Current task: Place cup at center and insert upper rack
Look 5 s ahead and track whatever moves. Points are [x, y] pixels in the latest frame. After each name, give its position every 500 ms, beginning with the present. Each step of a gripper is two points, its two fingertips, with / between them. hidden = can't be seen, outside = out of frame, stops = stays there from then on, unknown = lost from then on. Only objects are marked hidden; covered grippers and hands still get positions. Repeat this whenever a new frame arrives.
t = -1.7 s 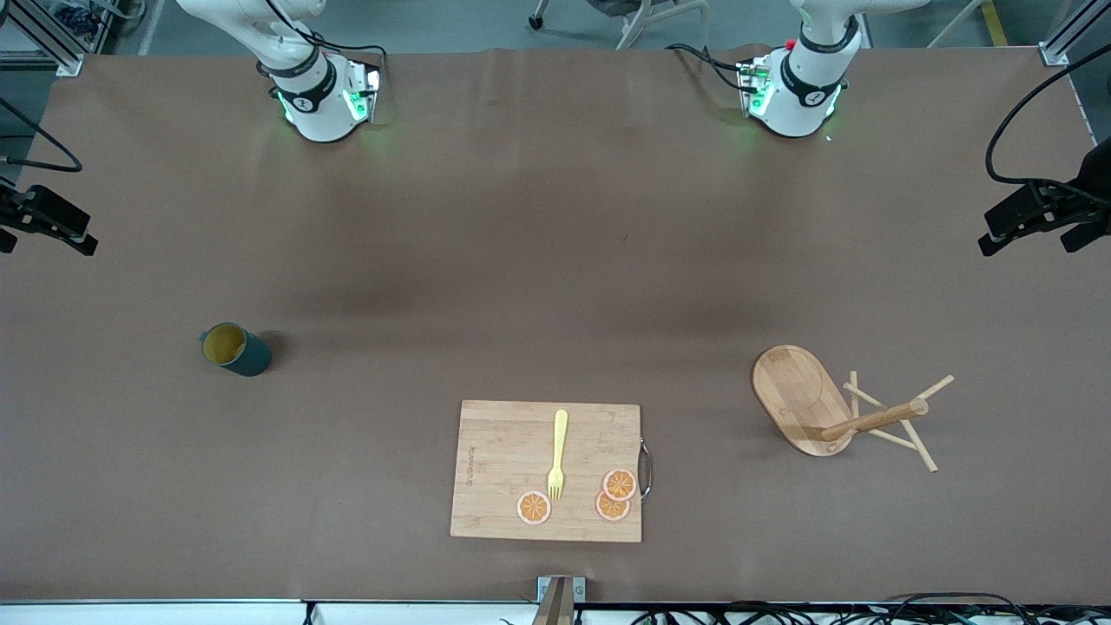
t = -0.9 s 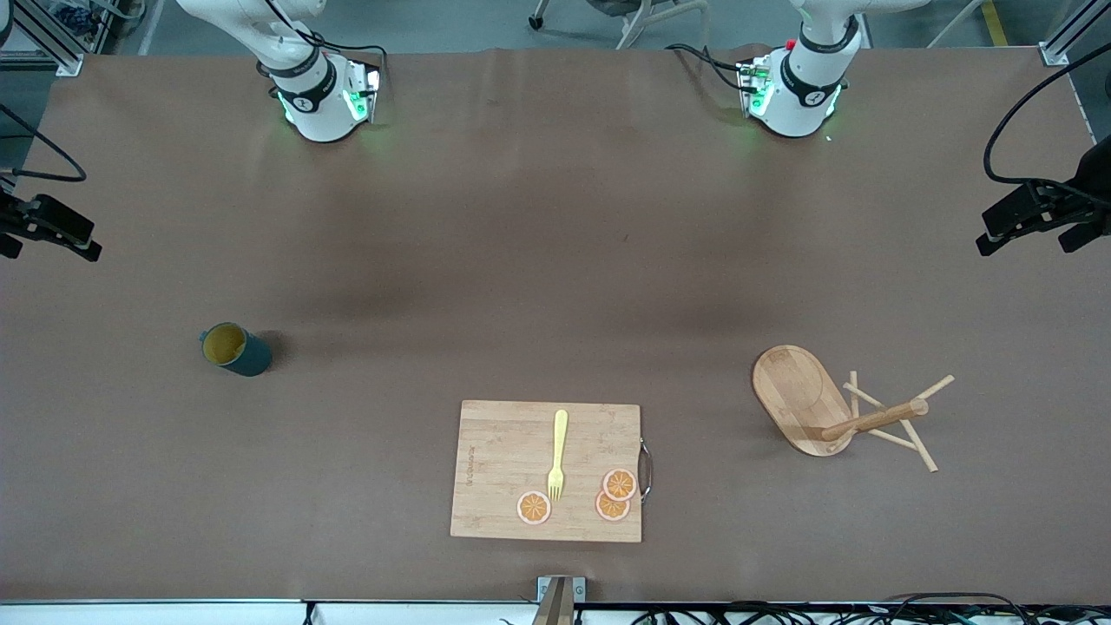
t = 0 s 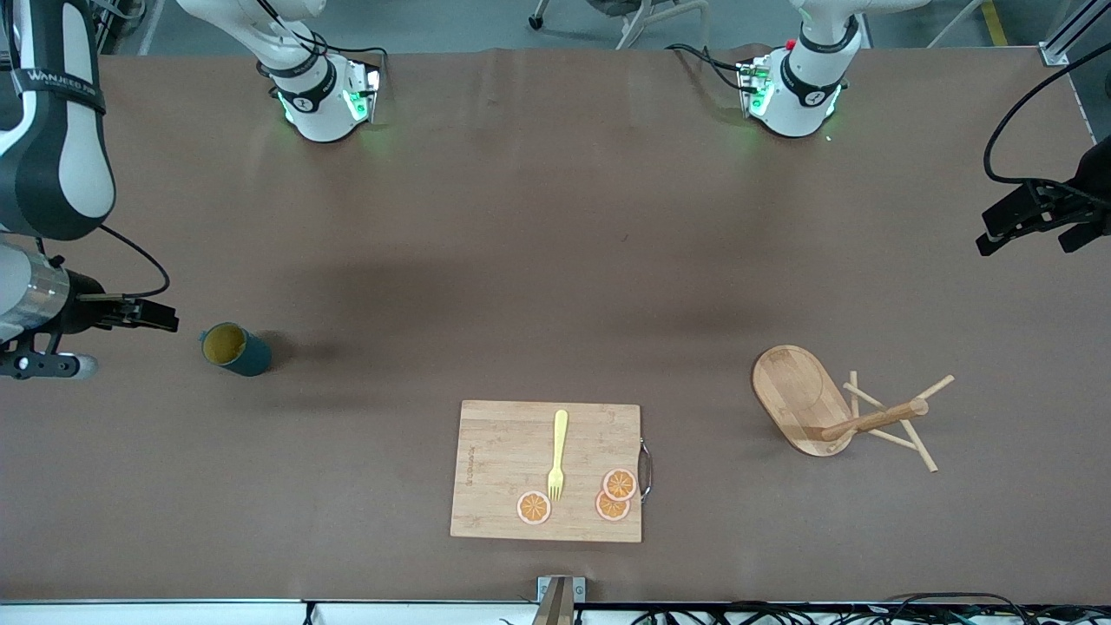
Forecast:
dark teal cup: [236, 349] [236, 349] [236, 349] [236, 349] [237, 349] [238, 349] [244, 347] [271, 349] [318, 358] hidden [523, 328]
robot's right gripper: [112, 322]/[172, 324] [142, 330]/[198, 332] [176, 332]/[229, 333] [200, 336]/[250, 336] [219, 340]/[267, 339] [232, 337]/[266, 336] [252, 336]/[256, 336] [261, 343]/[263, 343] [370, 335]/[372, 334] [458, 313]/[460, 312] [529, 305]/[531, 304]

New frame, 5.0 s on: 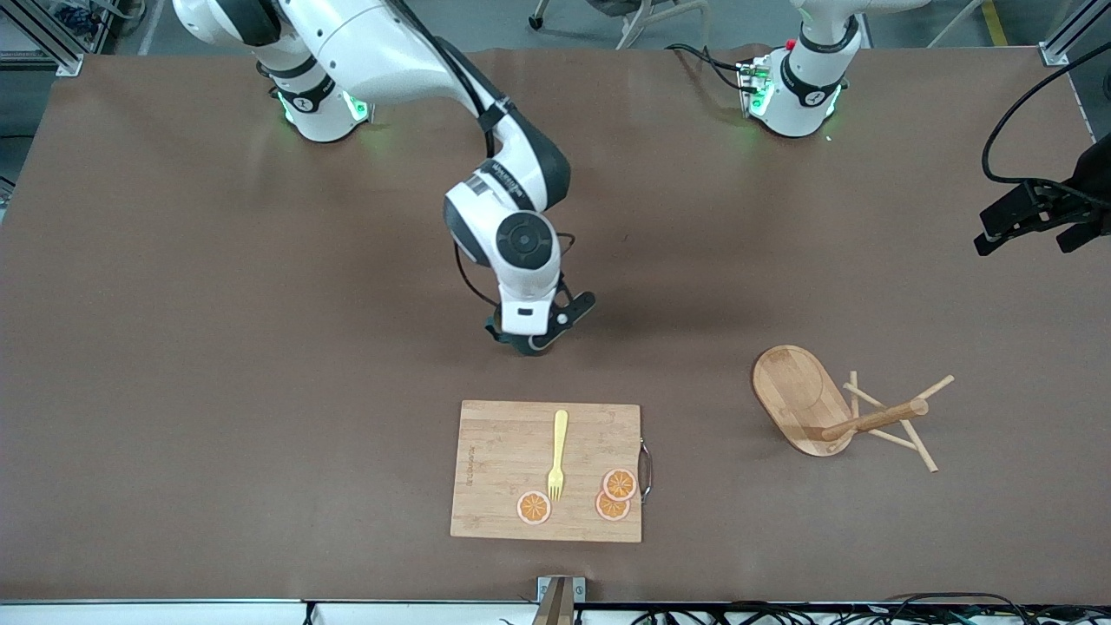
dark teal cup: [523, 328] [545, 316] [568, 305] [582, 303] [594, 305] stops
robot's left gripper: [981, 249]/[1058, 246] [980, 249]/[1057, 246] [980, 249]/[1057, 246] [980, 249]/[1057, 246] [976, 249]/[1053, 246] [949, 248]/[1026, 248] [872, 262]/[942, 259] [723, 251]/[788, 241] [598, 261]/[652, 239] [529, 285]/[576, 259] [495, 289]/[538, 262]
robot's right gripper: [532, 304]/[533, 303] [577, 266]/[578, 265] [585, 270]/[587, 268] [593, 280]/[594, 279] [596, 284]/[609, 273] [578, 281]/[618, 257] [474, 293]/[532, 276] [247, 324]/[318, 324] [111, 319]/[189, 328] [38, 306]/[109, 315] [8, 285]/[78, 290]

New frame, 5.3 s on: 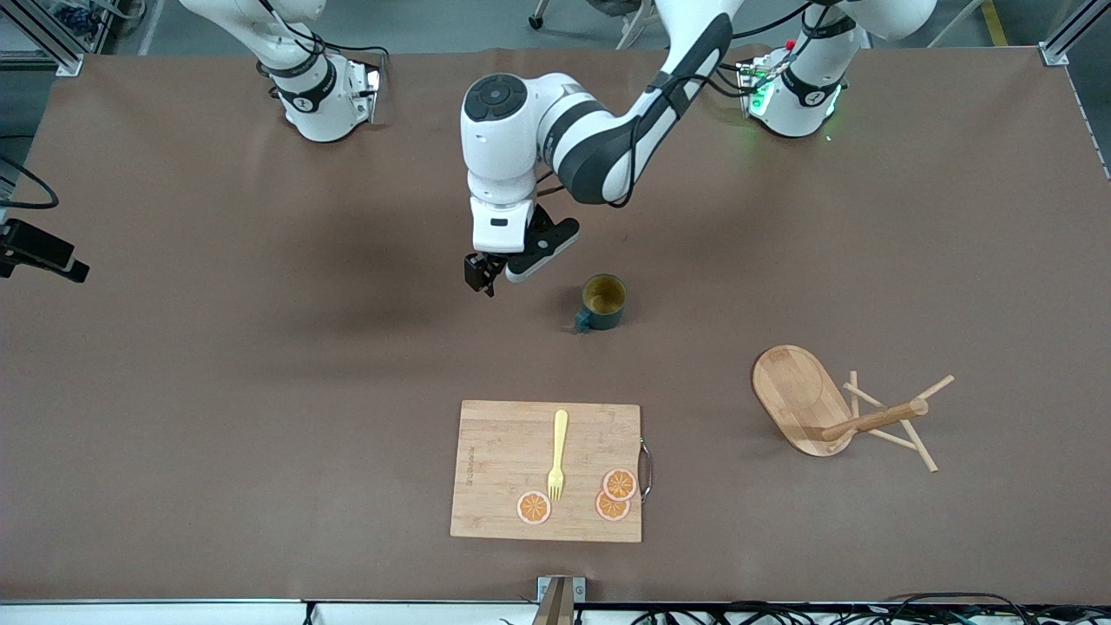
robot's left gripper: [488, 292]/[528, 263] [494, 306]/[533, 275] [501, 313]/[537, 282] [513, 315]/[546, 286] [531, 334]/[565, 306] [532, 339]/[567, 313] [531, 340]/[567, 314] [535, 342]/[570, 316] [540, 348]/[576, 321] stops

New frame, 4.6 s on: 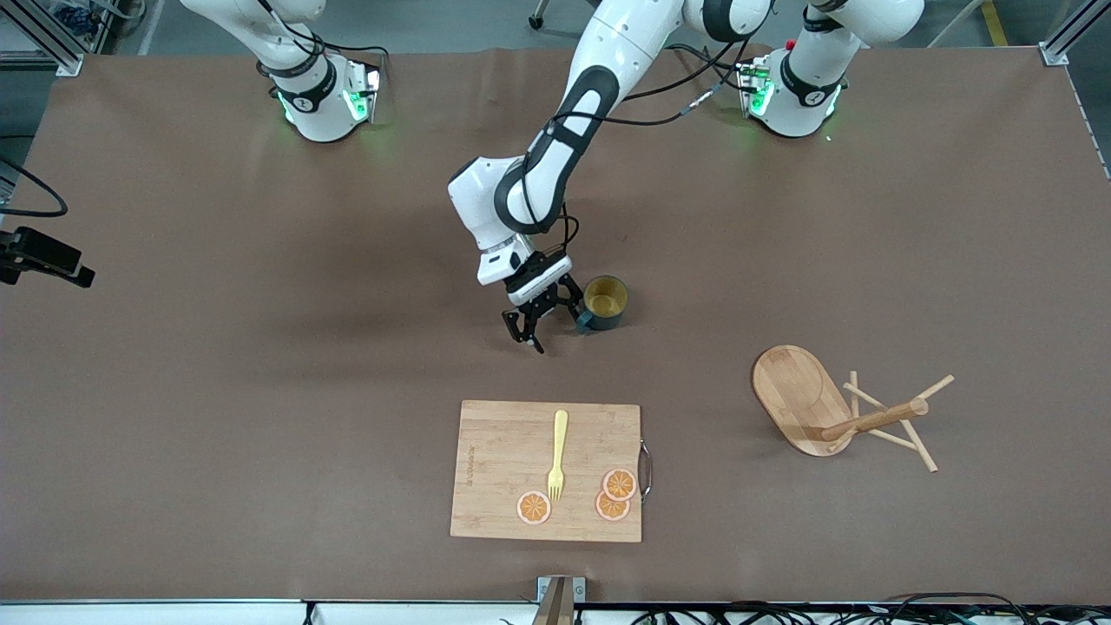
dark teal cup: [602, 304] [606, 304] [610, 305] [613, 306] [613, 306] [614, 307] [621, 307] [631, 307] [639, 310] [652, 314] [676, 318]
robot's left gripper: [543, 351]/[578, 325] [546, 354]/[581, 327] [553, 355]/[587, 329] [556, 354]/[591, 328] [558, 353]/[592, 328] [568, 352]/[591, 335] [576, 350]/[598, 332] [594, 349]/[613, 329] [618, 344]/[624, 338] [623, 346]/[625, 344] [650, 355]/[651, 352]
robot's right gripper: [18, 276]/[87, 279] [20, 251]/[93, 253] [36, 234]/[108, 235] [41, 236]/[113, 236] [40, 236]/[112, 237] [30, 235]/[102, 236] stops

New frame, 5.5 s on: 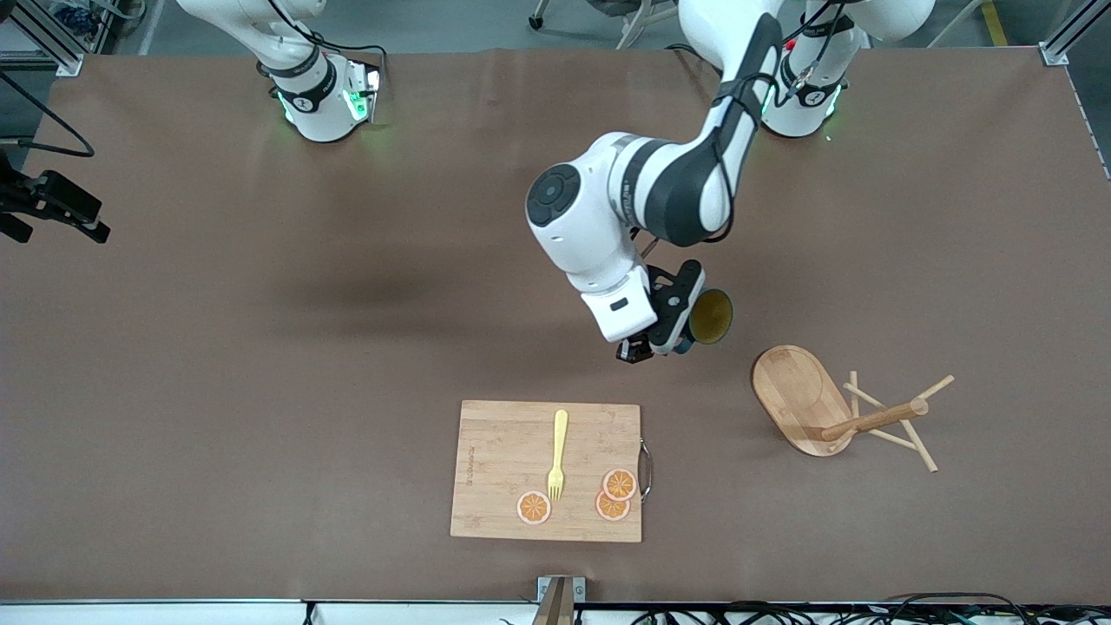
dark teal cup: [700, 318] hidden [725, 303] [770, 315] [781, 325] [802, 329] [817, 336] [815, 350] [813, 365] [822, 371] [834, 376]
robot's left gripper: [662, 352]/[663, 349] [671, 350]/[672, 347] [701, 345]/[702, 341] [740, 358]/[741, 355] [756, 363]/[757, 360] [786, 367]/[786, 364] [797, 371]/[798, 368] [798, 394]/[798, 390] [797, 404]/[797, 401] [807, 413]/[807, 410] [821, 417]/[820, 414]

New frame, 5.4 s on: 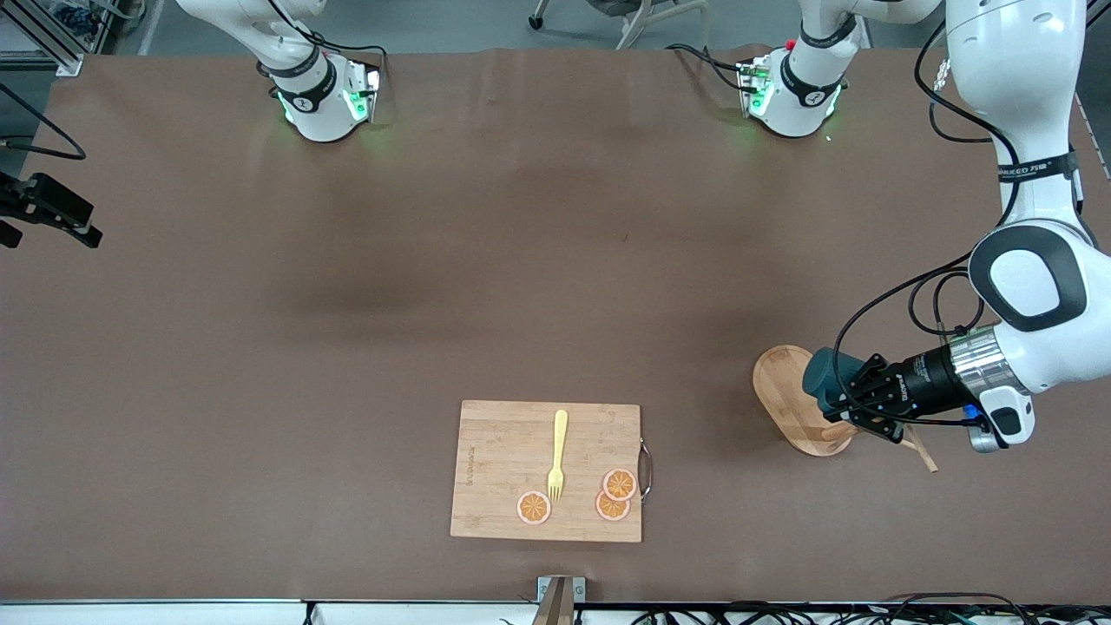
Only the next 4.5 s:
robot's left gripper: [828, 419]/[828, 416] [835, 420]/[835, 417] [839, 430]/[837, 410] [866, 450]/[864, 398] [955, 400]/[966, 350] [983, 304]/[1037, 278] [1022, 243]/[1089, 230] [1027, 236]/[1095, 226] [1020, 246]/[1090, 239] [1009, 244]/[1081, 239]

